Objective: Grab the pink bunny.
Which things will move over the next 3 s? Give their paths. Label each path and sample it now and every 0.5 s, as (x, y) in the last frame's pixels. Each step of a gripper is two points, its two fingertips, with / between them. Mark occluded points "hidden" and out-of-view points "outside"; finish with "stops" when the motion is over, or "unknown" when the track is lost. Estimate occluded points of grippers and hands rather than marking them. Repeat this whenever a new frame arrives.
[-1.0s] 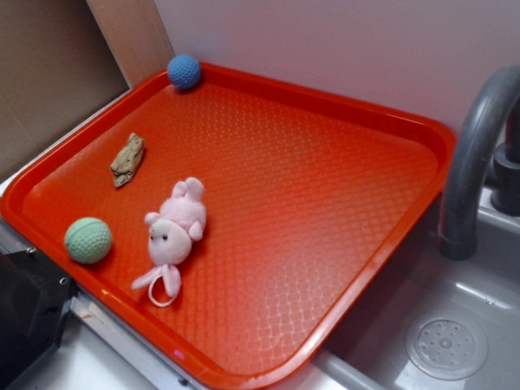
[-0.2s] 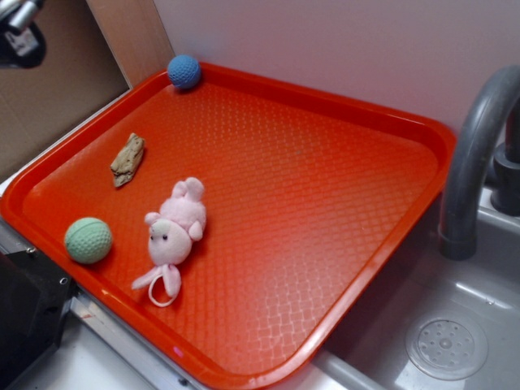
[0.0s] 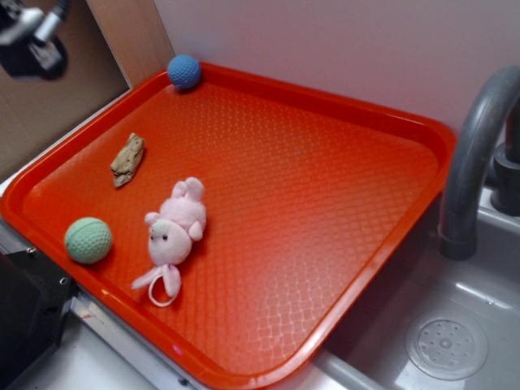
pink plush bunny: (174, 233) (174, 233) (174, 233) (167, 239) (154, 241) (119, 128) (98, 59)
robot's right gripper: outside/(55, 63) (80, 124)/(137, 132) (133, 190)/(187, 207) (153, 227)/(203, 249) (159, 229)/(197, 248) (124, 130)/(163, 143) (106, 24)/(142, 26)

